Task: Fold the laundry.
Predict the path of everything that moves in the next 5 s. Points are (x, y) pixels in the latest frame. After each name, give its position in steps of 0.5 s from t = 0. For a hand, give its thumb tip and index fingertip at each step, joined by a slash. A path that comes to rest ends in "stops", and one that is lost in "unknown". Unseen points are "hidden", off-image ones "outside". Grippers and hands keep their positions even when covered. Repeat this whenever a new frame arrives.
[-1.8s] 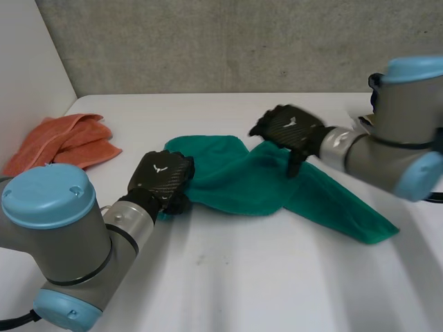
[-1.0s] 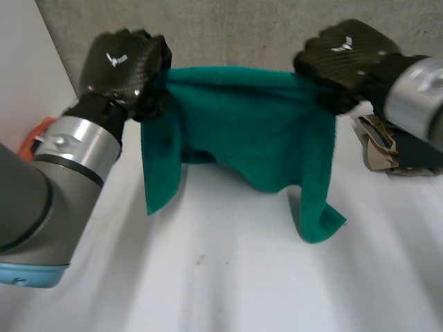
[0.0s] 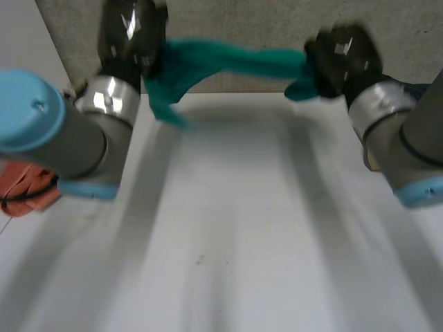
green towel: (225, 72) (239, 172) (234, 176) (232, 178) (238, 158) (255, 187) (244, 92) (254, 183) (258, 183) (258, 178) (254, 169)
left robot hand: (155, 69)/(165, 41) (163, 201)/(172, 149) (140, 213)/(150, 174) (129, 212)/(136, 184) (112, 154)/(118, 133) (121, 158)/(128, 139) (106, 43)/(110, 30) (131, 176)/(137, 152) (125, 176)/(130, 154) (120, 167)/(125, 144) (101, 139)/(109, 115)
right robot hand: (322, 92)/(309, 64) (310, 208)/(293, 184) (312, 208)/(297, 184) (312, 207)/(299, 184) (336, 171)/(319, 146) (356, 175)/(329, 151) (364, 72)/(352, 42) (330, 213)/(307, 175) (361, 191)/(330, 159) (382, 191)/(359, 163) (407, 149)/(389, 128)

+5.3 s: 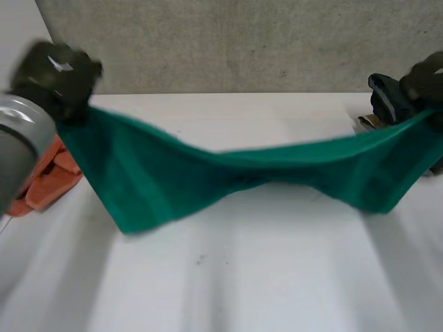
green towel: (246, 168) (244, 185) (243, 201) (245, 200) (249, 185) (248, 186) (276, 190) (265, 189) (234, 194) (228, 199) (223, 201)
left robot hand: (84, 118)/(95, 93) (81, 180)/(99, 152) (79, 242)/(103, 210) (97, 230)/(118, 200) (137, 166)/(147, 129) (150, 183)/(160, 123) (148, 183)/(155, 119) (140, 170)/(146, 102) (143, 169)/(149, 99) (146, 169)/(152, 98) (158, 165)/(164, 92)
right robot hand: (435, 123)/(411, 101) (426, 171)/(398, 148) (417, 219)/(385, 195) (394, 213)/(367, 189) (363, 170)/(346, 136) (366, 191)/(348, 150) (381, 200)/(366, 175) (217, 203)/(181, 171) (263, 218)/(235, 183) (263, 234)/(233, 198) (230, 234)/(194, 194)

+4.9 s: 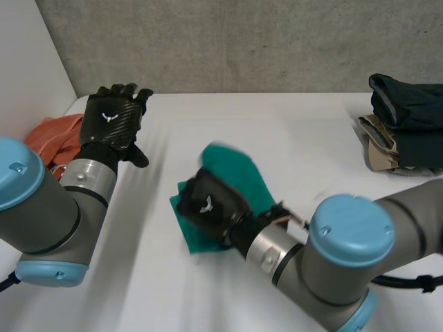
green towel: (223, 199) (226, 208) (224, 210) (225, 210) (224, 208) (241, 151) (355, 89) (418, 88) (417, 93) stops
left robot hand: (145, 165)/(151, 91) (206, 167)/(219, 93) (201, 238)/(202, 177) (218, 181)/(248, 112) (230, 181)/(262, 108) (223, 166)/(255, 90) (223, 160)/(255, 82) (232, 168)/(266, 89) (248, 155)/(291, 59) (93, 125)/(102, 52) (90, 129)/(92, 65)
right robot hand: (221, 241)/(181, 208) (264, 203)/(245, 138) (260, 228)/(235, 174) (265, 230)/(231, 172) (252, 239)/(224, 196) (266, 155)/(244, 117) outside outside outside (311, 213)/(275, 151) (316, 219)/(281, 157)

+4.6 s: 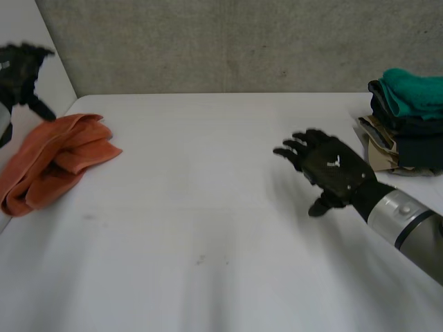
orange towel: (57, 160) (57, 163) (58, 166) (62, 165) (62, 165) (194, 160) (231, 188) (239, 194) (245, 189) (252, 182) (254, 183)
left robot hand: (53, 119)/(53, 53) (99, 132)/(102, 68) (144, 145)/(151, 84) (68, 176)/(75, 131) (60, 170)/(66, 145) (215, 144)/(224, 119) (202, 184)/(217, 124) (228, 197)/(256, 143) (213, 200)/(238, 158) (186, 203)/(202, 172) (177, 212)/(186, 186)
right robot hand: (311, 213)/(275, 151) (318, 221)/(282, 158) (324, 228)/(289, 166) (326, 231)/(292, 169) (325, 234)/(292, 173) (328, 231)/(296, 169) (349, 198)/(324, 132) (316, 236)/(290, 174) (312, 208)/(290, 160) (319, 159)/(302, 126) (302, 125)/(285, 83)

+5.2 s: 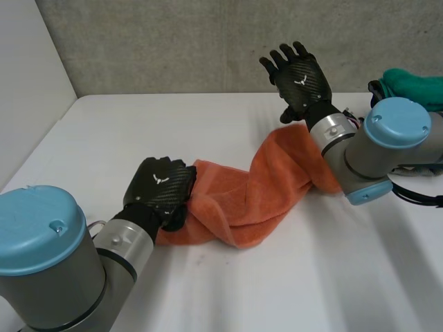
orange towel: (253, 188) (244, 197) (244, 197) (231, 182) (217, 176) (222, 186) (219, 194) (222, 169) (229, 148) (234, 106) (220, 91)
left robot hand: (183, 219)/(192, 192) (174, 207)/(193, 152) (174, 224)/(190, 200) (171, 170)/(181, 148) (160, 156)/(166, 131) (147, 174)/(152, 149) (135, 176)/(139, 151) (118, 151)/(121, 126) (100, 131)/(104, 104) (81, 83)/(89, 61) (88, 83)/(92, 66)
right robot hand: (282, 120)/(261, 60) (314, 213)/(287, 152) (322, 277)/(285, 214) (281, 242)/(260, 193) (277, 161)/(265, 137) (303, 139)/(289, 100) (327, 176)/(313, 121) (351, 136)/(338, 99) (380, 100)/(368, 78) (412, 89)/(396, 68) outside

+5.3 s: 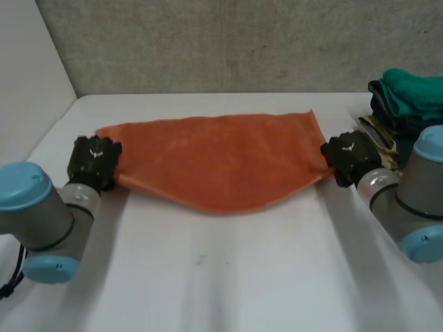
orange towel: (218, 159) (222, 185) (226, 211) (232, 200) (234, 192) (248, 194) (261, 198) (232, 200) (213, 202) (211, 204) (212, 210)
left robot hand: (111, 187)/(117, 165) (93, 213)/(105, 187) (76, 238)/(94, 210) (102, 205)/(118, 161) (128, 192)/(139, 134) (132, 191)/(141, 127) (131, 184)/(140, 119) (147, 190)/(161, 123) (150, 196)/(163, 132) (143, 205)/(146, 146) (164, 219)/(164, 159)
right robot hand: (338, 182)/(325, 158) (366, 207)/(344, 183) (393, 233)/(362, 208) (352, 184)/(332, 149) (345, 191)/(328, 151) (375, 191)/(358, 157) (386, 167)/(368, 139) (311, 205)/(287, 160) (272, 229)/(247, 181) (283, 231)/(262, 197) (271, 232)/(249, 192)

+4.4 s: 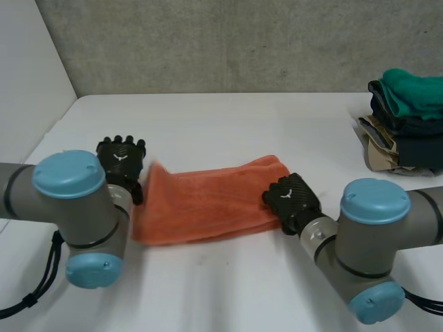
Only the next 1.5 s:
orange towel: (210, 203) (212, 209) (213, 215) (215, 221)
left robot hand: (139, 203)/(142, 144) (160, 216)/(161, 156) (180, 230)/(179, 168) (201, 244)/(198, 181)
right robot hand: (285, 230)/(265, 199) (273, 232)/(252, 193) (261, 234)/(239, 187) (249, 235)/(226, 182)

